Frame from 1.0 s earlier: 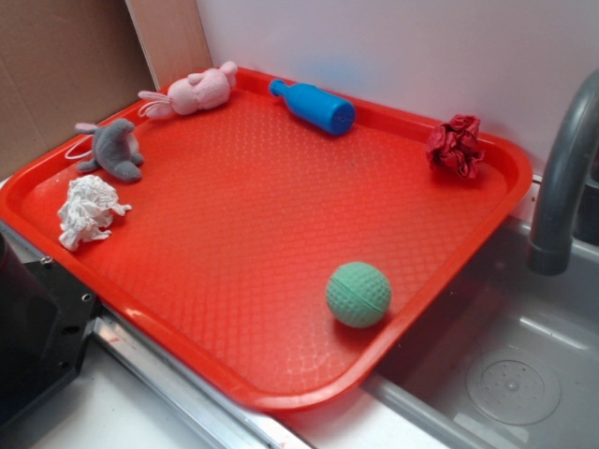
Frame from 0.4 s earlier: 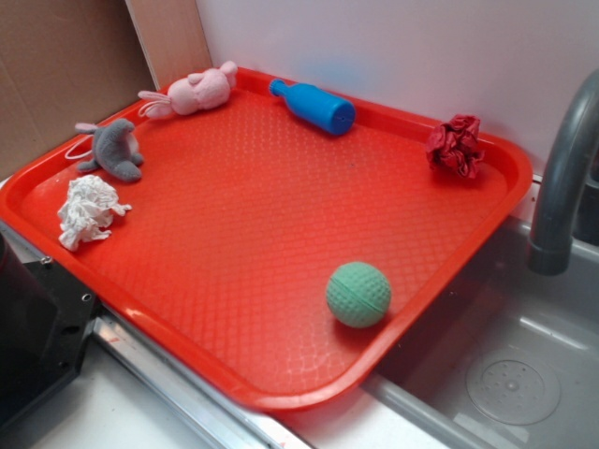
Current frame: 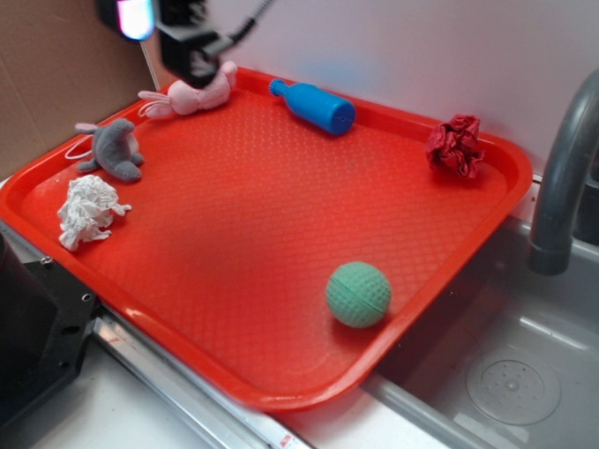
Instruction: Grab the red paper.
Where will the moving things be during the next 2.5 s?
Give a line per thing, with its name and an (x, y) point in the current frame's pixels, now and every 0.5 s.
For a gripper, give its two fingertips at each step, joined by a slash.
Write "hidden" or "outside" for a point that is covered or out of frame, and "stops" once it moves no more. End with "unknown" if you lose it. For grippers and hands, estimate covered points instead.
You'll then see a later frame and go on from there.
robot's right gripper: (142, 21)/(195, 50) (347, 128)/(395, 165) (397, 138)/(447, 168) (386, 104)/(438, 132) (441, 104)/(495, 128) (443, 134)/(487, 156)

